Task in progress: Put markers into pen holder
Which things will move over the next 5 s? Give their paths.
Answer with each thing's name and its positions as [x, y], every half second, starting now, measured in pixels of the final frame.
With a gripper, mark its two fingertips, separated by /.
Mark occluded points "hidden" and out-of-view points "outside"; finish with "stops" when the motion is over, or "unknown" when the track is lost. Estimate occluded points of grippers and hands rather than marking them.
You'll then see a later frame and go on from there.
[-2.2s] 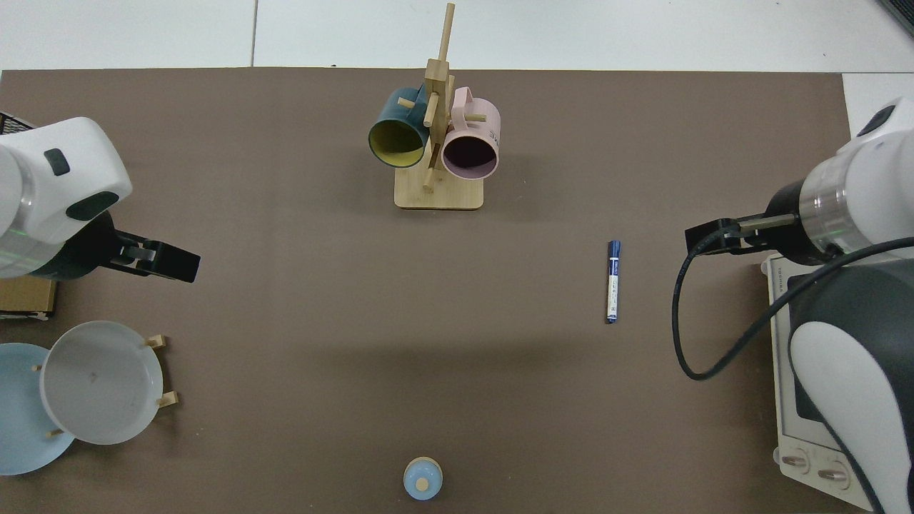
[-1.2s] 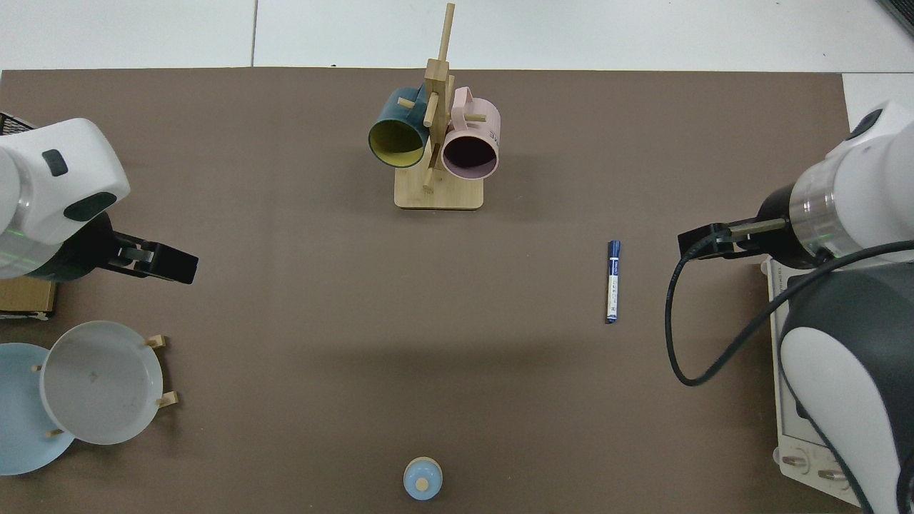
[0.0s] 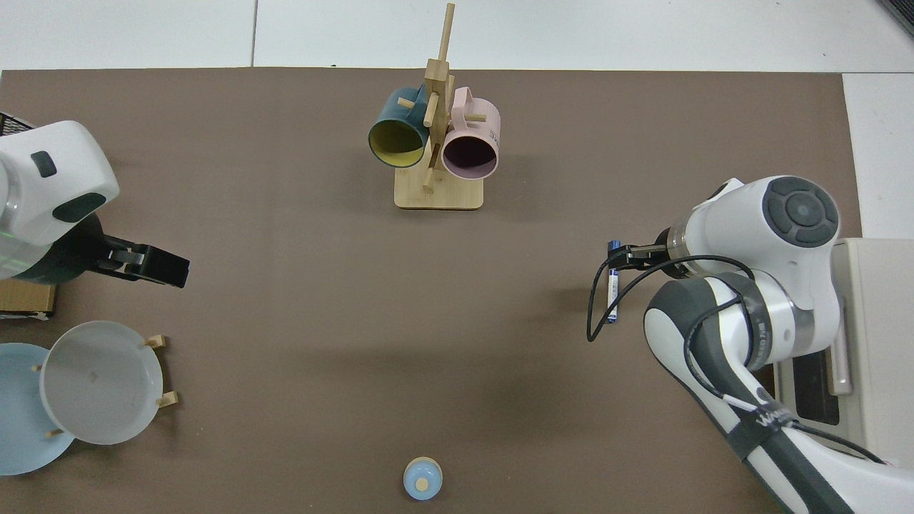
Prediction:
blue and white marker: [613, 281] [613, 281] [615, 281] hidden hidden [709, 295] [682, 294] [616, 296] [540, 298] [469, 322] [435, 327]
robot's left gripper: [181, 279]/[103, 266] [181, 282]/[103, 269] [182, 283]/[104, 270] [182, 284]/[104, 270] [187, 285]/[108, 270] [186, 285]/[108, 270] [187, 285]/[108, 270] [186, 286]/[109, 269] [153, 302]/[102, 250] [181, 317]/[161, 246] [343, 348]/[327, 276]
robot's right gripper: [657, 263]/[606, 260] [636, 265]/[591, 261] [633, 268]/[619, 268] [637, 263]/[628, 263] [712, 268]/[699, 268] [703, 271]/[691, 271] [682, 272]/[670, 268] [622, 286]/[614, 276] [562, 294]/[557, 283] [480, 328]/[477, 316] [456, 328]/[454, 315]

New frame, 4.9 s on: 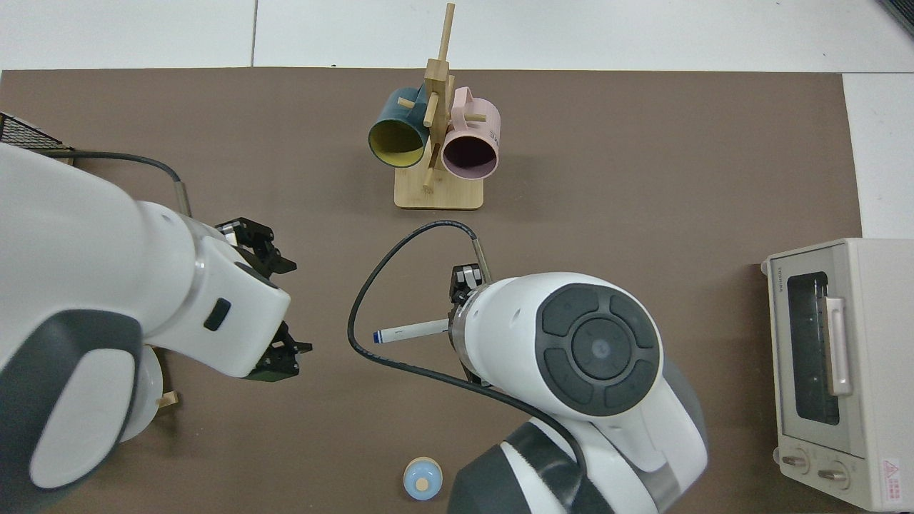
blue and white marker: [436, 327] [433, 324] [430, 320] [427, 316] [422, 312] [374, 302] [308, 291] hidden hidden hidden hidden
robot's left gripper: [317, 346]/[303, 273] [397, 343]/[381, 287] [412, 340]/[399, 294] [411, 325]/[407, 312] [416, 325]/[411, 312] [392, 317]/[386, 305] [268, 304]/[261, 292] [56, 278]/[46, 266] outside stops
robot's right gripper: [457, 329]/[455, 317] [456, 326]/[454, 314] [456, 319]/[454, 307] [457, 315]/[456, 303] [462, 316]/[459, 293] [535, 324]/[506, 259] [672, 305]/[607, 272] [741, 274]/[667, 271] [775, 241]/[695, 249] [789, 232]/[707, 241] [793, 244]/[712, 248]

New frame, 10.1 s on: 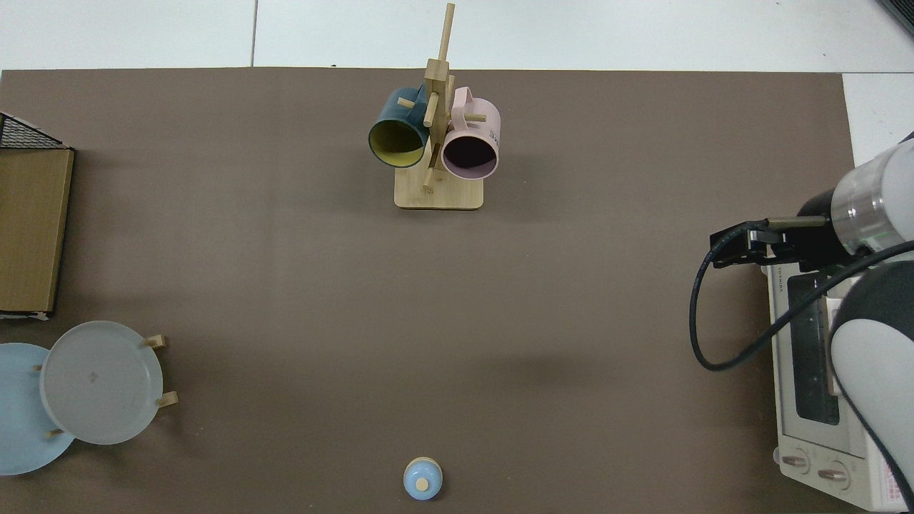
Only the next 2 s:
robot's left gripper: outside outside outside [63, 295]/outside [110, 288]/[34, 265]

